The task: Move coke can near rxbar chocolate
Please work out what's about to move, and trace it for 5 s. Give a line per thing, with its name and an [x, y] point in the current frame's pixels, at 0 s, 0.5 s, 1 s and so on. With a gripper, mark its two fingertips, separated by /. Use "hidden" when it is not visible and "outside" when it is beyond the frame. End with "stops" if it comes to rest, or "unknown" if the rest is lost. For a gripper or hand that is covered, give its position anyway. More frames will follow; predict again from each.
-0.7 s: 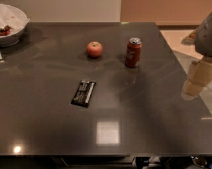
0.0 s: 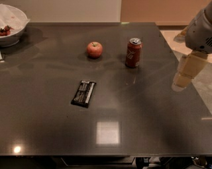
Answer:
red coke can: [133, 53] [133, 53] [133, 53] [133, 53] [133, 53] [133, 53] [131, 54] [127, 56] [123, 58] [114, 67] [109, 73]
robot gripper: [177, 89]/[175, 39] [164, 82]/[166, 38] [152, 74]/[157, 37] [141, 68]/[150, 36] [136, 64]/[145, 35] [132, 61]/[139, 41] [128, 61]/[133, 44] [124, 61]/[128, 47] [120, 62]/[123, 50] [111, 70]/[114, 57] [107, 77]/[110, 63]

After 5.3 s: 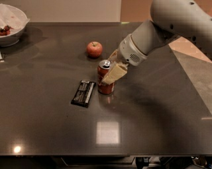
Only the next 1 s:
robot gripper: [103, 82]/[106, 67] [104, 84]/[106, 64] [107, 92]/[108, 54]

